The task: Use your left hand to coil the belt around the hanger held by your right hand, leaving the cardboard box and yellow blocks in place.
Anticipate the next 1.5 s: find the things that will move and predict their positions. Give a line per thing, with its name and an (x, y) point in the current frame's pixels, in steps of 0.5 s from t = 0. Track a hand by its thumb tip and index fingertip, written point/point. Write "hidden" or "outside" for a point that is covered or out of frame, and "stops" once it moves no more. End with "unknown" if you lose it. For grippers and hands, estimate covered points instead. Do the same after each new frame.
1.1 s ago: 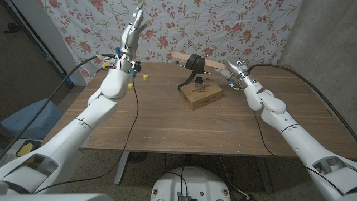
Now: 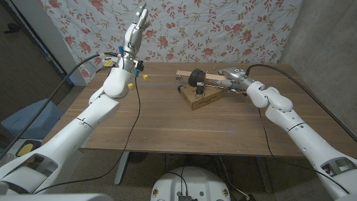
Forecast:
wooden hanger with metal clips: (204, 78) (206, 82) stops
left robot hand: (150, 23)/(145, 3) (147, 23)/(143, 3) (145, 25)/(140, 5) (143, 28)/(139, 8)
right robot hand: (213, 82)/(218, 72) (211, 82)/(216, 72) (210, 75)/(215, 67) (211, 65)/(215, 61)

